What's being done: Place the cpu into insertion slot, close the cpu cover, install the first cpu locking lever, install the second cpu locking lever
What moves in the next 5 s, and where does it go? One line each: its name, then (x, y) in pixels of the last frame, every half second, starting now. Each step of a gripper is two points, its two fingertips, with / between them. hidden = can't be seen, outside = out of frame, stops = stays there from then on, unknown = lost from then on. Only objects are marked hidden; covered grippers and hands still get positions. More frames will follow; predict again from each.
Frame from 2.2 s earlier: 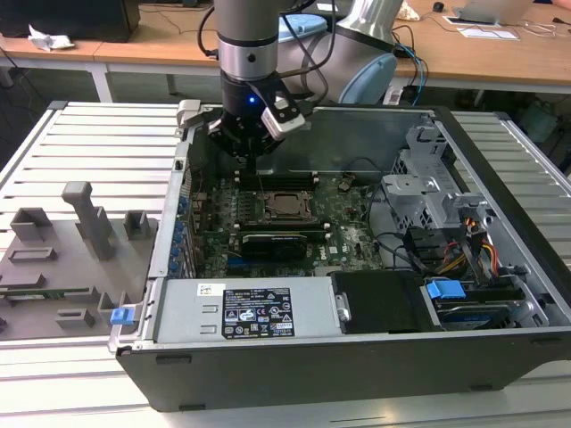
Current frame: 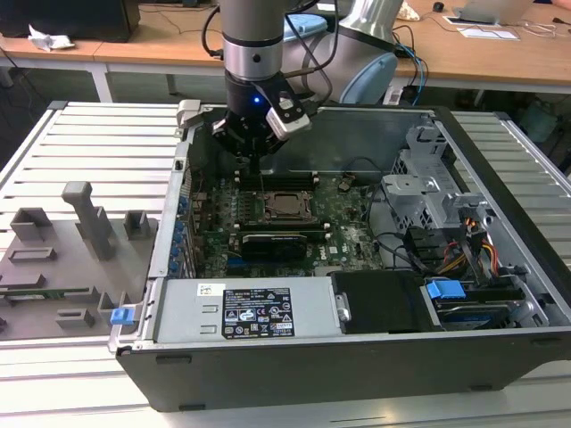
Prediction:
metal CPU locking lever: (261, 181) (262, 181) (262, 181) (263, 181) (263, 180) (264, 180) (264, 180) (265, 180) (266, 180) (268, 180) (277, 182)
gripper: (255, 173)/(255, 173) (256, 173)/(256, 173) (257, 173)/(257, 173) (257, 173)/(257, 173) (259, 173)/(258, 173) (259, 173)/(259, 173) (260, 173)/(260, 173) (261, 173)/(260, 173) (262, 173)/(261, 173) (265, 174)/(264, 174) (272, 175)/(272, 175)

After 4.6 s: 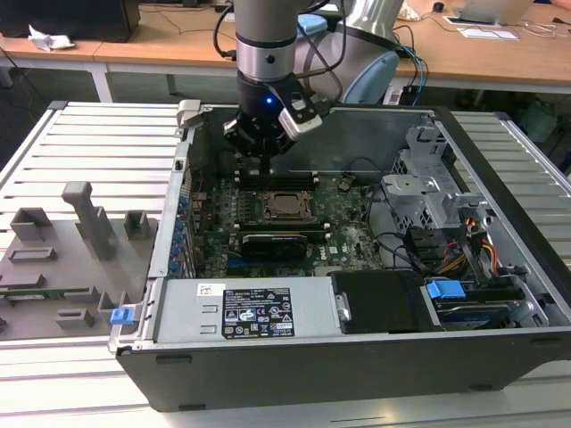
metal CPU locking lever: (269, 180) (280, 183) stops
gripper: (265, 174)/(265, 174) (272, 174)/(272, 174) (272, 180)/(272, 180) (274, 181)/(274, 181) (275, 182)/(274, 182) (275, 183)/(275, 183) (277, 183)/(276, 183) (279, 182)/(279, 182) (282, 182)/(281, 182) (286, 182)/(285, 182) (289, 183)/(288, 183)

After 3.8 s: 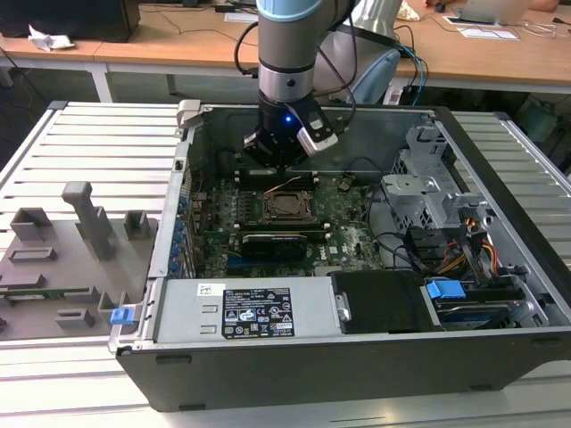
gripper: (281, 182)/(280, 182) (284, 182)/(284, 182) (287, 182)/(287, 182) (290, 183)/(290, 183) (292, 184)/(292, 184) (294, 185)/(294, 185) (295, 186)/(295, 186) (296, 188)/(296, 188) stops

